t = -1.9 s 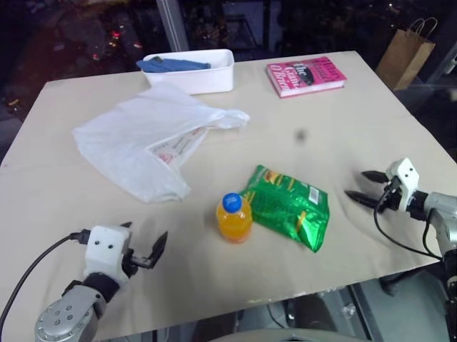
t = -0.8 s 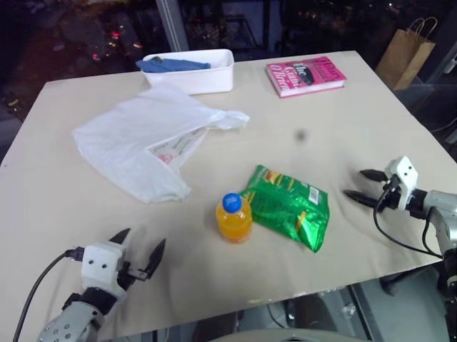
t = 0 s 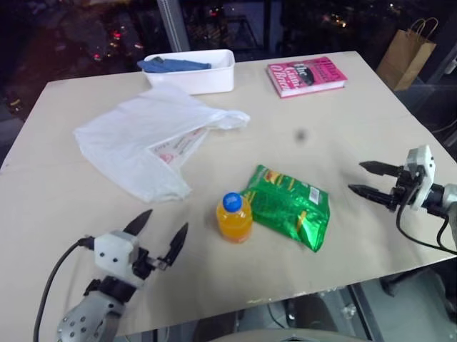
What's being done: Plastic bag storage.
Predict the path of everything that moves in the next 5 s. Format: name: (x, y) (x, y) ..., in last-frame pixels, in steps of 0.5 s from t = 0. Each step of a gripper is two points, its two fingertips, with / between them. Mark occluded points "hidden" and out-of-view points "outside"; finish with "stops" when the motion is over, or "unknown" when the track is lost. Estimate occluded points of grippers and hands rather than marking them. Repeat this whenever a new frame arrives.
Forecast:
white plastic bag: (151, 138) (155, 137) (157, 136) (158, 135) (163, 140) (163, 141) (166, 142) stops
green chip bag: (286, 206) (289, 206) (291, 207) (291, 207) (287, 208) (273, 204) (276, 183) (279, 162) (264, 140) (268, 172) (271, 172)
left gripper: (153, 209)/(188, 222) (161, 187)/(195, 194) (172, 177)/(187, 179) (173, 170)/(177, 170) (174, 173)/(178, 174) (182, 175)/(185, 176) (187, 176)/(190, 177) (192, 178)/(195, 179) (199, 175)/(201, 176) stops
right gripper: (348, 186)/(358, 164) (348, 183)/(358, 159) (346, 182)/(355, 157) (332, 188)/(340, 165) (316, 212)/(320, 194) (302, 218)/(307, 200) (300, 189)/(307, 177) (299, 160)/(307, 153) (284, 123)/(293, 118) (313, 183)/(319, 166) (278, 161)/(289, 154)

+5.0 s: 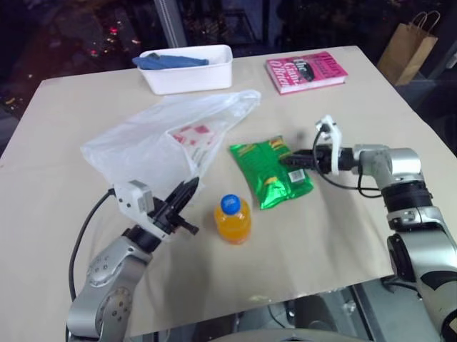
white plastic bag: (167, 143) (169, 142) (170, 141) (171, 148) (167, 148) (160, 150) (159, 150) (165, 139) (197, 124) (217, 120) (219, 120)
green chip bag: (271, 172) (253, 159) (236, 145) (201, 137) (201, 136) (196, 139) (195, 140) (198, 137) (215, 129) (227, 124) (229, 125)
orange soda bottle: (233, 220) (232, 219) (231, 219) (226, 222) (225, 220) (222, 221) (221, 220) (222, 220) (221, 220) (224, 219) (226, 218)
left gripper: (196, 177)/(199, 178) (206, 180)/(208, 182) (215, 183)/(217, 185) (221, 185)/(223, 187) (207, 178)/(210, 180) (197, 171)/(200, 172) (199, 171)/(202, 172) (200, 167)/(203, 168) (191, 153)/(194, 155) (186, 145)/(189, 146) (186, 148)/(189, 149)
right gripper: (278, 161)/(289, 154) (259, 153)/(266, 148) (239, 145)/(243, 142) (199, 141)/(204, 135) (211, 143)/(226, 127) (250, 137)/(260, 121) (240, 117)/(246, 110) (256, 97)/(259, 93) (286, 107)/(294, 97) (273, 144)/(282, 123) (246, 185)/(248, 161)

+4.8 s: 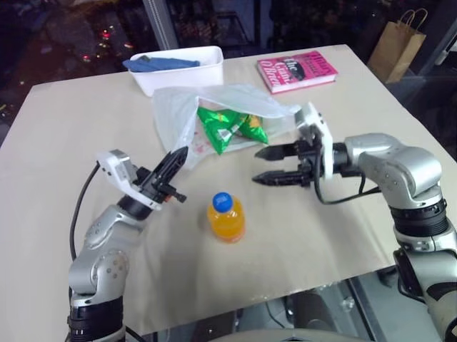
white plastic bag: (219, 120) (219, 121) (220, 123) (221, 124) (217, 122) (214, 121) (213, 120) (209, 118) (212, 119) (215, 119) (217, 120)
green chip bag: (229, 125) (230, 125) (230, 126) (231, 126) (228, 125) (226, 124) (224, 124) (220, 125) (221, 121) (223, 117) (224, 115)
orange soda bottle: (226, 218) (225, 217) (224, 216) (224, 206) (223, 176) (222, 154) (226, 154) (222, 125) (206, 129) (189, 133) (180, 135)
left gripper: (186, 146)/(189, 148) (186, 150)/(189, 152) (187, 154)/(190, 156) (189, 157)/(191, 159) (190, 149)/(193, 150) (191, 142)/(193, 144) (193, 147)/(195, 148) (203, 160)/(206, 162) (200, 155)/(203, 157) (198, 151)/(201, 153) (192, 148)/(195, 149)
right gripper: (251, 179)/(253, 155) (238, 195)/(240, 169) (225, 211)/(227, 183) (216, 212)/(220, 185) (214, 172)/(221, 156) (214, 142)/(223, 136) (219, 142)/(228, 136) (216, 110)/(228, 102) (248, 112)/(260, 102) (279, 114)/(293, 102) (297, 112)/(309, 103)

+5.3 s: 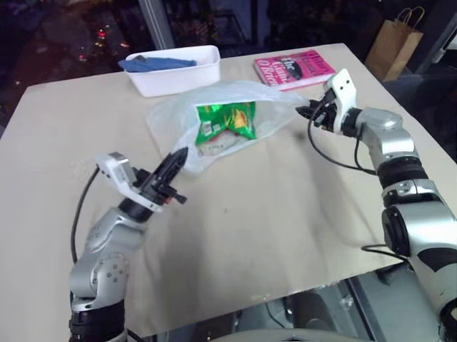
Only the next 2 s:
white plastic bag: (217, 120) (227, 98) (239, 71) (226, 134) (221, 187)
green chip bag: (224, 115) (226, 119) (280, 118) (254, 139) (238, 157)
orange soda bottle: (180, 135) (184, 140) (208, 123) (190, 147) (179, 165)
left gripper: (186, 147)/(189, 148) (176, 104)/(180, 106) (112, 0)/(116, 0) (118, 57)/(134, 64) (131, 136)/(151, 148)
right gripper: (296, 109)/(303, 103) (302, 53)/(306, 50) (343, 0)/(347, 0) (335, 54)/(343, 51) (337, 108)/(347, 103)

